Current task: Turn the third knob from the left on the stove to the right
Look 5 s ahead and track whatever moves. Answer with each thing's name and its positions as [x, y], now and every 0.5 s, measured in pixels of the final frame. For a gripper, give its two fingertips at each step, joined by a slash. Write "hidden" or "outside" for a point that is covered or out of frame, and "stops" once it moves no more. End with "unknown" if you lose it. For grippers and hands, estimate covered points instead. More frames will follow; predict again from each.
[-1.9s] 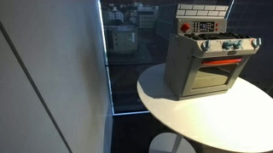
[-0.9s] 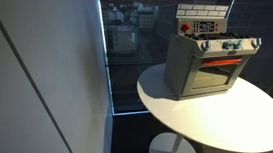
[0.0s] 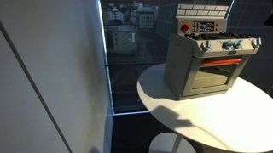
gripper: outside/[269, 27] [271, 37]/[248, 32] [268, 35]/[244, 30] [269, 34]/[245, 28] [268, 34]/[245, 28] [269, 34]/[246, 28] [262, 38]/[242, 29] [253, 41]/[235, 31] [251, 43]/[234, 33] [250, 44]/[232, 34] [247, 44]/[231, 34]

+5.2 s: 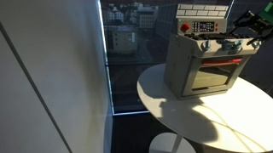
gripper: [246, 44]/[230, 34] [243, 44]/[230, 35] [243, 44]/[230, 35] [242, 44]/[230, 36] [240, 43]/[231, 37] [240, 43]/[232, 38] [239, 43]/[235, 40] [239, 42]/[238, 41] [239, 42]/[239, 42] [242, 41]/[242, 41] [245, 41]/[245, 41]

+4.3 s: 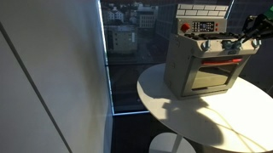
gripper: [240, 41]/[240, 41] [244, 41]/[244, 41] [246, 42]/[245, 41] [254, 44]/[241, 34] [256, 44]/[239, 32] [256, 44]/[238, 33] [253, 44]/[237, 35] [248, 44]/[237, 38] [246, 44]/[238, 39] [246, 44]/[238, 40] [243, 44]/[238, 41]

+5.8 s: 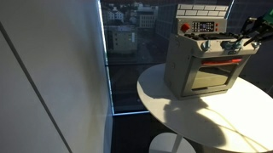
gripper: [242, 44]/[238, 42] [241, 43]/[240, 42] [240, 43]/[240, 42] [240, 43]/[240, 42] [240, 42]/[240, 42] [241, 42]/[240, 42] [241, 42]/[241, 42] [241, 42]/[241, 42] [241, 42]/[241, 42] [241, 42]/[241, 41] [246, 43]/[236, 35]

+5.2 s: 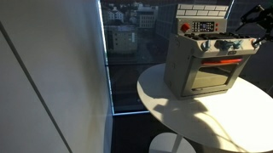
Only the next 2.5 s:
gripper: [251, 44]/[236, 32] [267, 45]/[246, 35] outside/[263, 42] outside outside outside

